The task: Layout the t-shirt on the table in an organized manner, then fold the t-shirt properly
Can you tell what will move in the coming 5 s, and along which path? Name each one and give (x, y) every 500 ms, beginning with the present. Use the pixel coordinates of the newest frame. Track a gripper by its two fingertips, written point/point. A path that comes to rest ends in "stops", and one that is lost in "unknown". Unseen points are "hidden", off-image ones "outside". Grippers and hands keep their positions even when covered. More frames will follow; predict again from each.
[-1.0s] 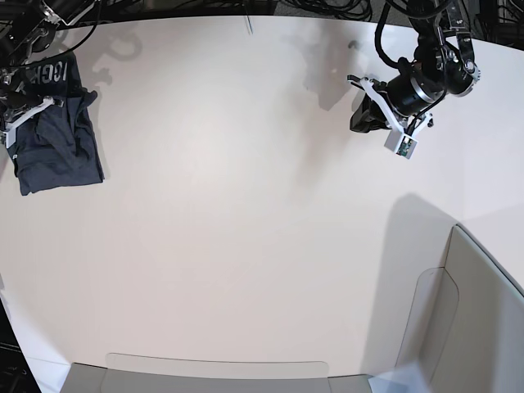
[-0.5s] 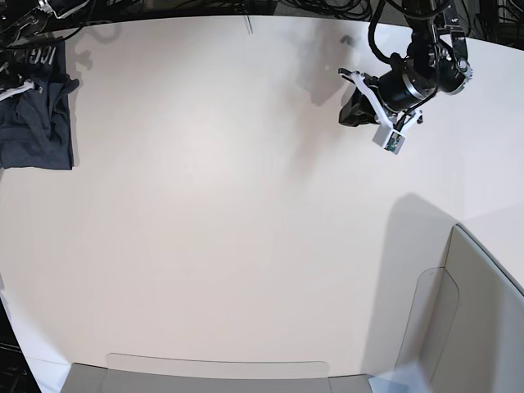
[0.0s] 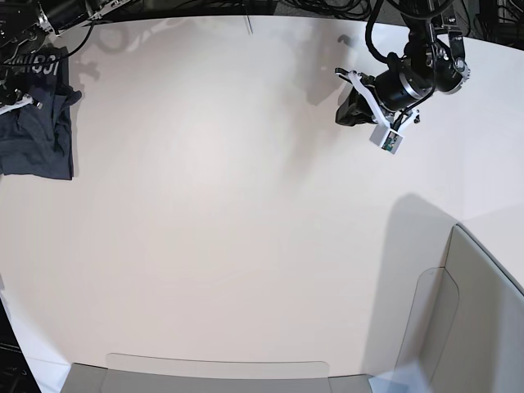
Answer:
robot's left gripper: (300, 120)/(300, 120) (298, 121)/(298, 121) (301, 127)/(301, 127) (358, 152)/(358, 152) (439, 123)/(439, 123) (483, 86)/(483, 86) (480, 92)/(480, 92) (465, 93)/(465, 93) (469, 62)/(469, 62) (438, 20)/(438, 20) (371, 5)/(371, 5)
robot's right gripper: (25, 114)/(25, 114) (28, 143)/(28, 143) (105, 157)/(104, 157) (104, 153)/(103, 153) (121, 140)/(121, 140) (153, 76)/(153, 76) (229, 15)/(229, 16) (154, 22)/(154, 22) outside outside outside

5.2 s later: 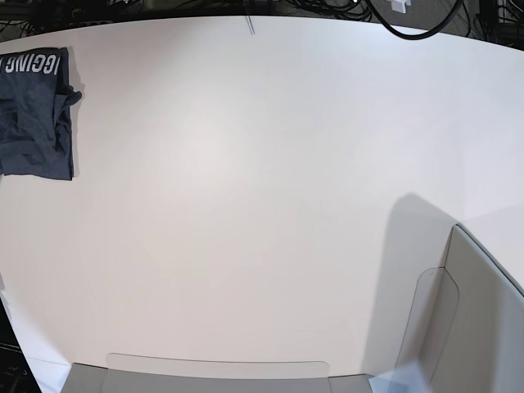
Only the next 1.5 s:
robot's left gripper: (338, 6)/(338, 7) outside (336, 1)/(336, 1) outside
robot's right gripper: outside outside (200, 14)/(200, 14) (213, 25)/(213, 25)

